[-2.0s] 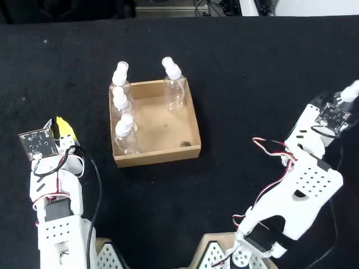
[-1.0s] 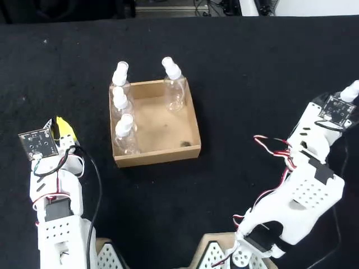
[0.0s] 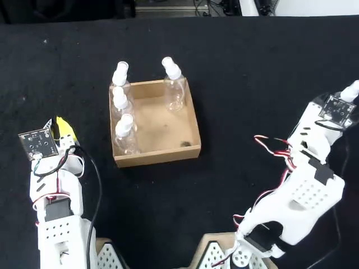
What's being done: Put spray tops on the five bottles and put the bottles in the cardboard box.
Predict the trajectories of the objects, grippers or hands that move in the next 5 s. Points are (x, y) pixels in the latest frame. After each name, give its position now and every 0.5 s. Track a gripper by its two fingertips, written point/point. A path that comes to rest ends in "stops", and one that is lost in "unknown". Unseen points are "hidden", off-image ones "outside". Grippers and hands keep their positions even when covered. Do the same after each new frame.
clear spray bottle: (338, 108) (339, 107) (339, 107) (338, 107) (331, 105) (283, 95) (208, 93) (176, 105) (174, 109) (172, 111) (171, 112)
right gripper: (329, 92)/(358, 113) (335, 85)/(358, 108) (330, 91)/(357, 108) (331, 91)/(352, 103) (322, 91)/(345, 101) (268, 82)/(298, 84) (192, 86)/(221, 79) (161, 99)/(183, 89) (158, 105)/(180, 96) (156, 107)/(178, 97) (156, 109)/(177, 100)

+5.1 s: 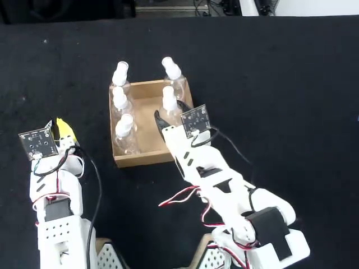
clear spray bottle: (171, 113) (176, 111) (179, 120) stops
left gripper: (52, 120)/(57, 118) (52, 120)/(57, 118) (52, 120)/(57, 118) (52, 120)/(57, 118) (52, 120)/(57, 118) (61, 141)/(66, 140) (68, 136)/(73, 134) (86, 168)/(91, 167) (89, 176)/(94, 175) (90, 178)/(94, 177) (90, 179)/(94, 178)
right gripper: (156, 110)/(177, 100) (161, 108)/(185, 98) (162, 109)/(199, 96) (163, 101)/(203, 86) (176, 89)/(219, 73) (242, 114)/(251, 117) (241, 146)/(247, 149) (237, 173)/(243, 175) (236, 180)/(241, 181) stops

